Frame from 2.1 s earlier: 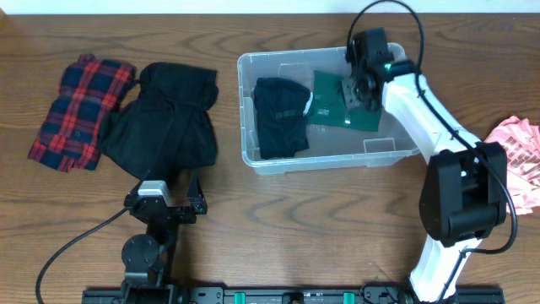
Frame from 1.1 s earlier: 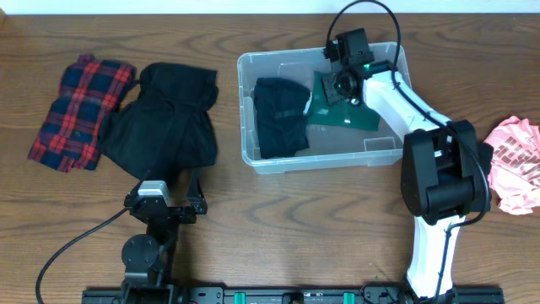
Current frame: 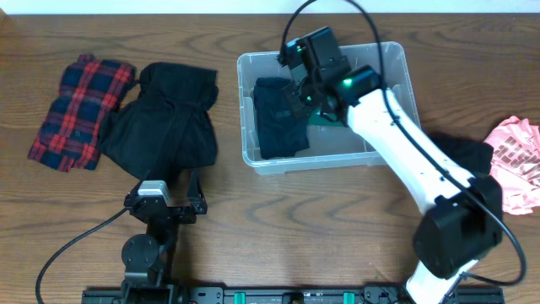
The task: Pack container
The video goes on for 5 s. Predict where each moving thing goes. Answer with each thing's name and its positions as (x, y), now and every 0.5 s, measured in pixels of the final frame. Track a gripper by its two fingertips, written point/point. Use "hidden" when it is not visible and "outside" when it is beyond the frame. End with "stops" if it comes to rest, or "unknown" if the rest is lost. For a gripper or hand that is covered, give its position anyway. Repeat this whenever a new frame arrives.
robot's right gripper: (292, 93)/(292, 93) (289, 114)/(289, 114) (289, 92)/(290, 92) (297, 124)/(297, 124) (279, 173)/(279, 173) (279, 174)/(279, 174) (278, 167)/(278, 166) (284, 172)/(284, 172) (343, 115)/(346, 113) (461, 102)/(478, 105) (473, 144)/(496, 155)

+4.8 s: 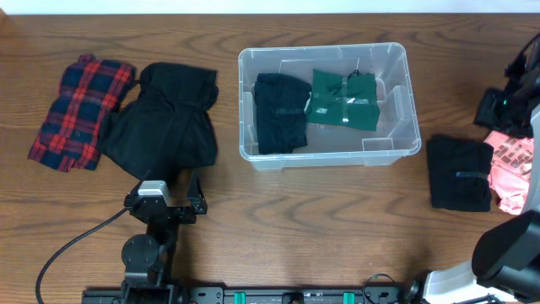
folded black taped garment: (460, 173) (460, 173) (459, 171) (459, 169) (429, 151) (392, 129) (354, 107) (345, 123) (343, 127) (343, 130) (343, 132)
robot's right gripper: (477, 120)/(497, 128) (481, 163)/(512, 183) (462, 169)/(494, 196) (461, 177)/(467, 183) (465, 144)/(471, 149) (403, 56)/(409, 52) (356, 93)/(359, 88) (352, 122)/(354, 117) (350, 133)/(352, 128) (350, 137)/(352, 132) (342, 144)/(357, 117)

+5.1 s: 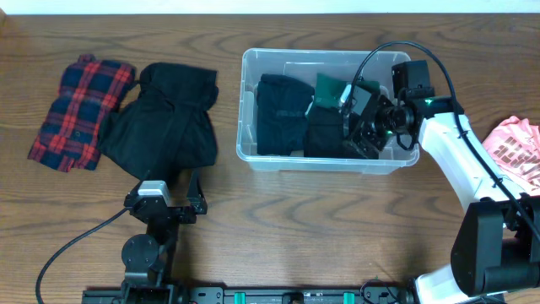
robot's right gripper: (341, 139)/(357, 112) (349, 115)/(349, 115) (349, 126)/(349, 126) (349, 123)/(349, 123) (377, 76)/(377, 76) (483, 111)/(483, 111) outside (532, 146)/outside outside outside (537, 183)/(537, 183)

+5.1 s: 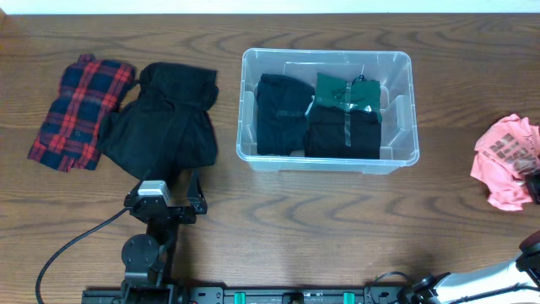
pink printed shirt: (509, 161) (499, 155) (499, 155) (499, 155) (499, 155) (499, 124) (483, 93) (403, 95) (323, 97) (277, 99) (281, 103)
robot's right gripper: (529, 182)/(529, 182) (512, 173)/(512, 173) outside (520, 145)/(537, 162) (512, 157)/(520, 166) (519, 149)/(519, 149) (486, 70)/(486, 70) (371, 47)/(371, 47) (286, 75)/(286, 75) (274, 90)/(275, 90) (280, 91)/(281, 91)

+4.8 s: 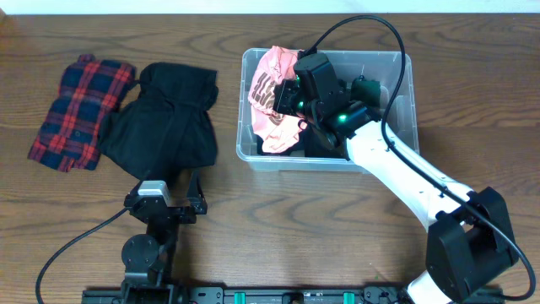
pink printed shirt: (279, 100) (283, 109) (286, 114) stops
robot's right gripper: (279, 90)/(280, 90) (280, 99)/(282, 100) (284, 108)/(322, 98) (303, 102)/(303, 102) (306, 116)/(306, 116) (306, 117)/(306, 116) (386, 69)/(405, 68) (460, 88)/(510, 99) stops

